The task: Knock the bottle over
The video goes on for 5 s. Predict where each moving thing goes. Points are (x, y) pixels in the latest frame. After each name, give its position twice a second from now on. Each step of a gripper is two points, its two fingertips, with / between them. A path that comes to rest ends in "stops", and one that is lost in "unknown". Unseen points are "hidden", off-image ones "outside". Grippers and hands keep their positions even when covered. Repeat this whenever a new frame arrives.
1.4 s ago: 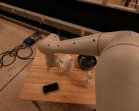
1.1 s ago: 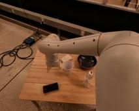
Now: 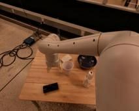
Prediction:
robot's right gripper: (49, 73)/(62, 72) (49, 73)/(62, 72) (49, 73)/(62, 72) (49, 73)/(62, 72) (49, 73)/(62, 72) (49, 73)/(63, 72) (59, 69)/(72, 68) (69, 65)/(82, 66) (78, 64)/(92, 65) (86, 68)/(100, 72) (93, 71)/(109, 77)

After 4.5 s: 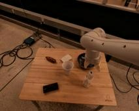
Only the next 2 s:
robot's right gripper: (86, 68)/(100, 72) (93, 71)/(109, 77) (95, 78)/(110, 84) (93, 81)/(108, 88) (89, 77)/(103, 83)

